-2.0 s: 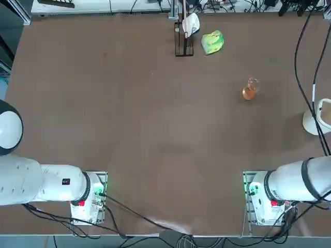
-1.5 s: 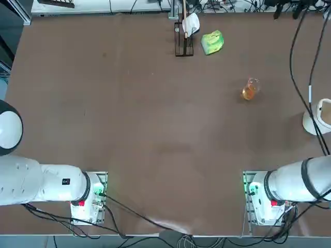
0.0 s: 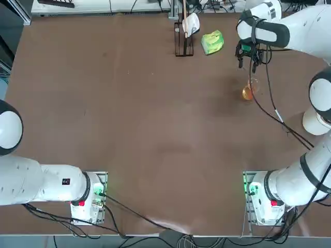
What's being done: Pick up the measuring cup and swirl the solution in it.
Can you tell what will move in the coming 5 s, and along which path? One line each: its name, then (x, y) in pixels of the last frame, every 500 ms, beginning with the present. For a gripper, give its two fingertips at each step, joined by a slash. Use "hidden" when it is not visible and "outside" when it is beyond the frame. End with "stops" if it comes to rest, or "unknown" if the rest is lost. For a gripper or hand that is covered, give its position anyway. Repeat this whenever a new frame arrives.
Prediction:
right gripper: (241, 68)/(253, 73) (242, 72)/(255, 77) (244, 75)/(256, 80) (245, 76)/(256, 81) (245, 78)/(256, 82) (246, 78)/(255, 82) (246, 79)/(255, 82) (247, 80)/(254, 82) (248, 80)/(253, 82) (248, 78)/(252, 80) (248, 78)/(252, 79)

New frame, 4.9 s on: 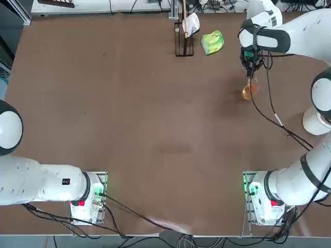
right gripper: (248, 77)/(252, 79) (249, 80)/(253, 81) (252, 81)/(256, 82) (258, 79)/(262, 79) (255, 76)/(259, 76) (255, 78)/(259, 79) (256, 80)/(260, 81) (257, 76)/(261, 77) (253, 76)/(257, 76) (253, 79)/(257, 80) (254, 81)/(258, 82)

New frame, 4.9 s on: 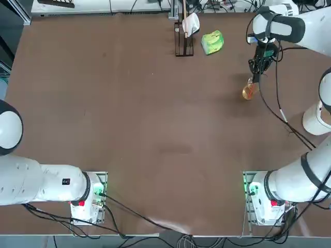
right gripper: (254, 82)/(258, 83) (252, 79)/(257, 80) (251, 76)/(255, 77) (249, 80)/(253, 80) (255, 82)/(259, 82) (257, 80)/(261, 80) (253, 78)/(260, 78) (248, 79)/(259, 78) (247, 67)/(262, 65) (253, 52)/(269, 48) (264, 37)/(281, 35)

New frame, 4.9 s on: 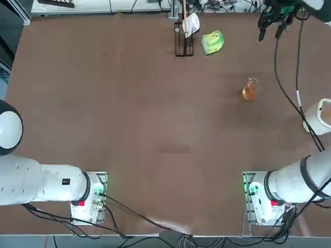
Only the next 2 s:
right gripper: (260, 41)/(277, 39) (274, 24)/(293, 23) (283, 23)/(303, 24) stops

